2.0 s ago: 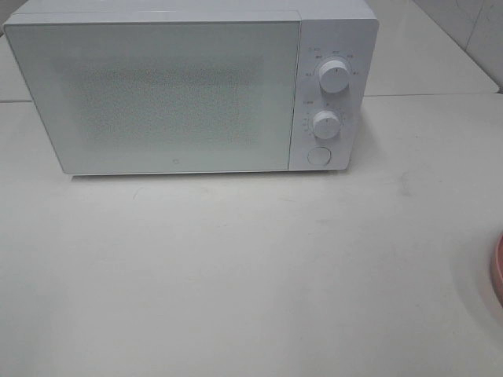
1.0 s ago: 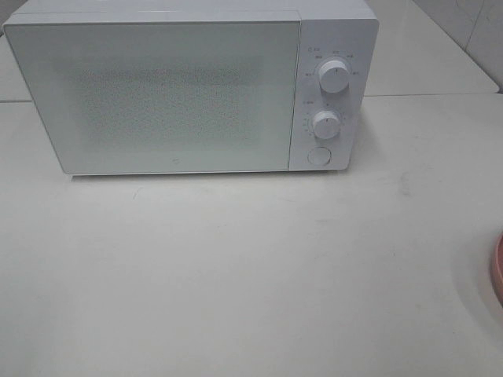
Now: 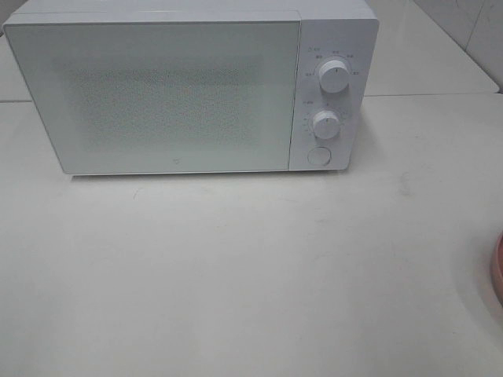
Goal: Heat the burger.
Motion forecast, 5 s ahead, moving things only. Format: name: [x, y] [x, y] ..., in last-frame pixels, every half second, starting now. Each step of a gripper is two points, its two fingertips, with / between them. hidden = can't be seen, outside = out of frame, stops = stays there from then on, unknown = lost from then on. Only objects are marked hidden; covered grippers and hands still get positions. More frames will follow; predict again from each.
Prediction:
black robot gripper: outside outside outside [415, 91]/[419, 90] [370, 123]/[375, 122] [351, 154]/[356, 153] [348, 169]/[353, 168] [355, 164]/[358, 163] [371, 162]/[373, 159] [372, 171]/[374, 168] [352, 167]/[354, 163]

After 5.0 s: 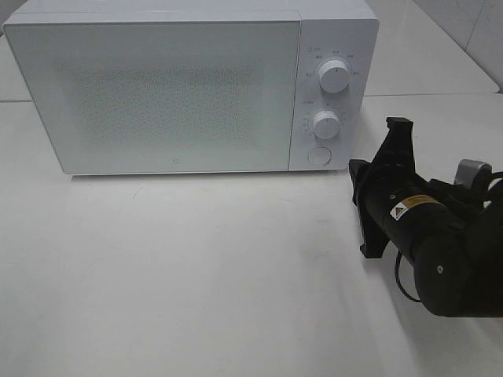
white microwave door: [165, 97] [165, 97] [165, 97] [165, 97] [165, 97] [162, 103] [146, 131] [105, 165] [97, 169] stops
black robot gripper: [352, 167]/[354, 163] [335, 164]/[337, 160] [323, 161]/[325, 158] [319, 160]/[321, 157] [317, 158]/[319, 154] [317, 156]/[318, 153] [317, 156]/[318, 152] [317, 156]/[318, 152] [321, 145]/[323, 142] [320, 166]/[329, 163] [316, 195]/[334, 193]

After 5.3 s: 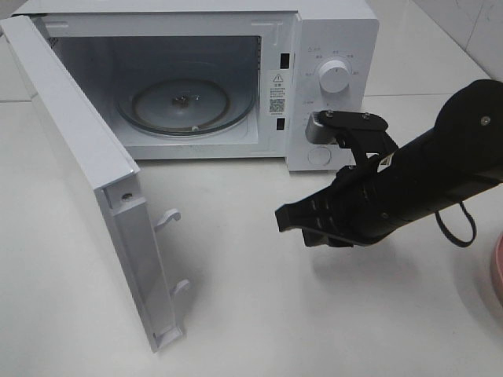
black robot gripper: [314, 212]/[338, 210] [393, 262]/[420, 258] [445, 263]/[468, 257] [481, 270]/[501, 261] [474, 299]/[501, 284] [464, 317]/[501, 297] [478, 314]/[501, 299] [500, 306]/[501, 300] [501, 295]/[501, 289] [501, 280]/[501, 275] [501, 269]/[501, 264]

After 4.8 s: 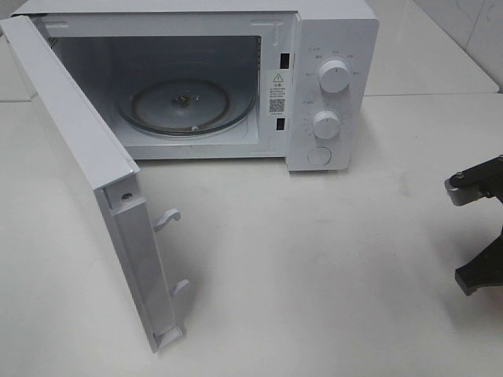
pink plate: hidden hidden hidden [491, 209] [459, 210] [407, 207] [378, 207] [348, 207] [326, 207] [321, 200] [294, 173]
burger: hidden hidden hidden [494, 157] [456, 169] [392, 177] [355, 180] [318, 183] [293, 186] [290, 180] [267, 153]
black robot gripper: [501, 273]/[501, 269] [501, 263]/[501, 257] [498, 253]/[501, 245] [490, 249]/[495, 239] [471, 250]/[476, 238] [447, 243]/[450, 232] [426, 239]/[429, 228] [405, 235]/[407, 224] [396, 230]/[397, 219] [401, 218]/[403, 207] [368, 187]/[370, 177]

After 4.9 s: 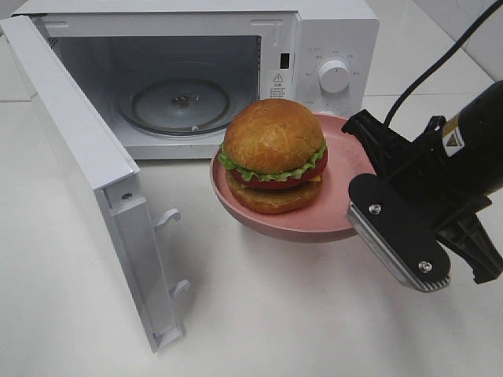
pink plate: [302, 176] [264, 163] [229, 149] [209, 138] [185, 128] [178, 112] [182, 107] [189, 105] [193, 103] stops
burger: [273, 156] [239, 143] [207, 129] [188, 118] [169, 108] [162, 88] [165, 84] [169, 83] [172, 83] stops
black robot gripper: [377, 190]/[379, 180] [332, 175]/[333, 165] [288, 159]/[289, 150] [260, 148]/[262, 138] [233, 135]/[234, 126] [223, 121]/[224, 112] [219, 119]/[221, 111] [217, 121]/[219, 113] [216, 125]/[217, 112] [215, 130]/[216, 106] [227, 145]/[228, 108]

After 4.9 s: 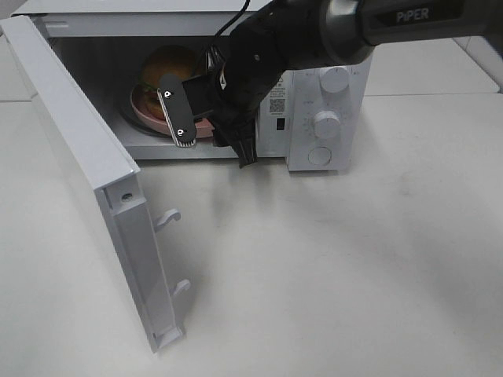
black robot gripper: [221, 141]/[222, 106] [251, 160]/[250, 118] [258, 177]/[259, 126] [316, 191]/[327, 162] [374, 205]/[395, 198] [409, 214]/[436, 220] outside outside outside outside outside

